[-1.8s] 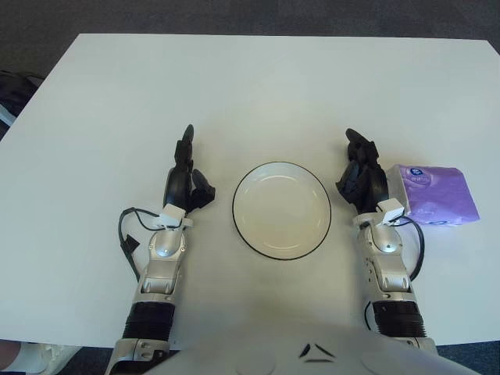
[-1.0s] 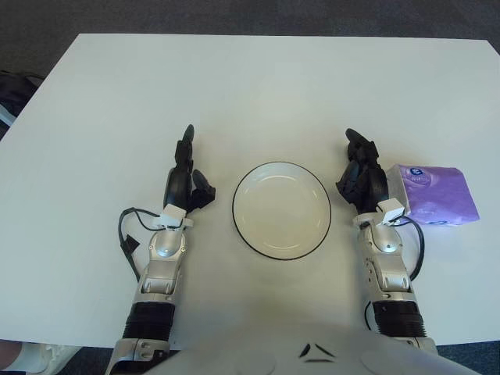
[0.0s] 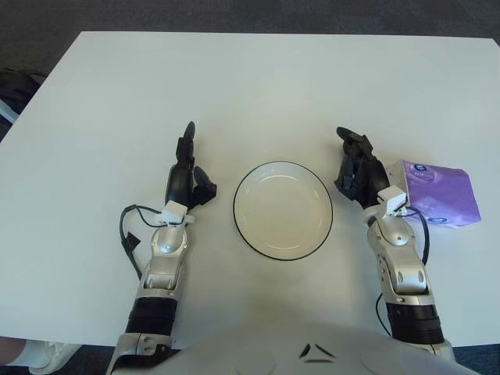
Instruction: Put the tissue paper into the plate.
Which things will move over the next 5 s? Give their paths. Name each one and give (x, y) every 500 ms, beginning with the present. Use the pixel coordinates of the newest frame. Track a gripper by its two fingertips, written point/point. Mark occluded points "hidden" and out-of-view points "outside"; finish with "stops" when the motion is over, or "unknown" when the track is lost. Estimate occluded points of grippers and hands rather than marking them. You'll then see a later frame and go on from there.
left gripper: (197, 167)/(192, 123) (198, 165)/(193, 121) (198, 162)/(193, 118) (199, 160)/(194, 116) (200, 159)/(196, 116) (201, 157)/(197, 115) (202, 155)/(198, 113) stops
right gripper: (347, 156)/(338, 128) (377, 130)/(375, 91) (408, 105)/(411, 53) (438, 79)/(448, 16) (455, 80)/(468, 13) (472, 80)/(488, 11) (471, 81)/(487, 11) (447, 112)/(461, 39) (433, 192)/(411, 122) (432, 228)/(396, 159) (435, 235)/(393, 166)

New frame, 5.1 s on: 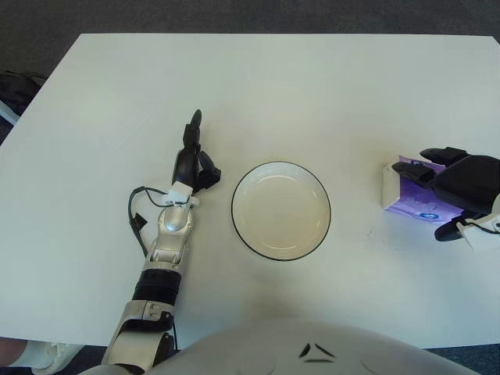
left gripper: (201, 152)/(198, 111) (200, 152)/(197, 111) (197, 153)/(196, 112) (197, 153)/(195, 112) (195, 154)/(194, 112) (194, 155)/(193, 113) (193, 155)/(192, 113) (192, 155)/(190, 113) (190, 155)/(188, 113) (188, 157)/(186, 115) (186, 161)/(185, 117)
right gripper: (436, 236)/(392, 166) (433, 233)/(392, 163) (428, 220)/(400, 151) (425, 208)/(409, 136) (420, 207)/(408, 137) (417, 213)/(403, 146) (414, 220)/(398, 154) (411, 217)/(396, 152) (409, 214)/(399, 151) (411, 218)/(410, 153) (410, 225)/(421, 159)

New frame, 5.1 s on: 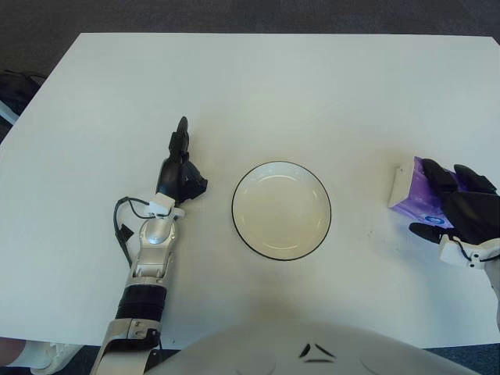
purple tissue pack: (436, 197) (436, 198) (436, 198) (436, 198) (434, 185) (435, 170) (432, 161) (430, 159) (429, 160) (428, 163) (427, 165)
left gripper: (186, 162)/(184, 118) (186, 163)/(184, 119) (187, 163)/(185, 118) (187, 162)/(185, 118) (184, 162)/(183, 118) (181, 161)/(180, 117) (180, 160)/(179, 117) (179, 159)/(178, 116) (178, 160)/(177, 117) (176, 160)/(175, 117) (174, 161)/(173, 117)
right gripper: (410, 227)/(423, 160) (404, 224)/(425, 161) (403, 223)/(426, 161) (403, 223)/(427, 162) (400, 209)/(423, 148) (405, 195)/(421, 135) (402, 186)/(418, 128) (398, 184)/(415, 125) (394, 182)/(415, 128) (391, 181)/(411, 134) (389, 180)/(407, 140)

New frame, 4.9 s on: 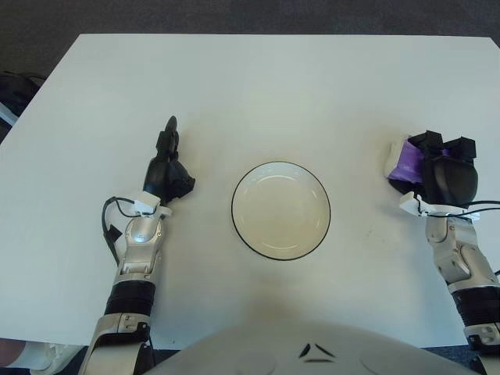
purple tissue pack: (427, 165) (425, 167) (413, 146) (385, 124) (341, 108) (293, 152) (280, 200) (279, 205) (279, 204) (276, 201) (273, 191)
left gripper: (174, 161)/(173, 117) (172, 160)/(172, 117) (171, 158)/(171, 115) (171, 156)/(170, 113) (172, 155)/(170, 112) (173, 156)/(171, 113) (174, 162)/(175, 117) (181, 162)/(181, 119) (182, 162)/(182, 119) (181, 163)/(184, 119) (183, 162)/(187, 117)
right gripper: (389, 180)/(408, 140) (387, 180)/(405, 141) (373, 164)/(390, 122) (350, 148)/(363, 100) (316, 140)/(325, 81) (285, 185)/(276, 125) (284, 235)/(256, 180) (285, 239)/(255, 187) (284, 238)/(255, 187) (280, 234)/(250, 180) (278, 222)/(247, 146)

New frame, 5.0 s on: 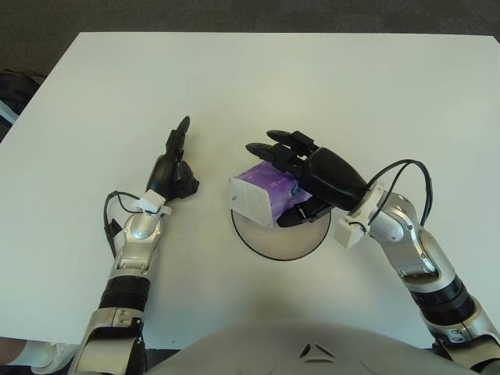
purple tissue pack: (273, 191) (274, 197) (276, 198) (282, 209) stops
left gripper: (183, 162)/(187, 117) (184, 164)/(191, 119) (183, 165)/(188, 120) (178, 162)/(180, 118) (176, 162)/(176, 118) (176, 163)/(176, 119) (175, 164)/(175, 119) (174, 166)/(175, 121) stops
right gripper: (278, 222)/(247, 146) (277, 219)/(249, 140) (280, 217)/(252, 139) (297, 182)/(279, 104) (321, 131)/(328, 67) (354, 85)/(368, 65) (356, 110)/(364, 93) (357, 125)/(361, 110) (352, 127)/(355, 112) (349, 134)/(352, 120) (350, 142)/(352, 127)

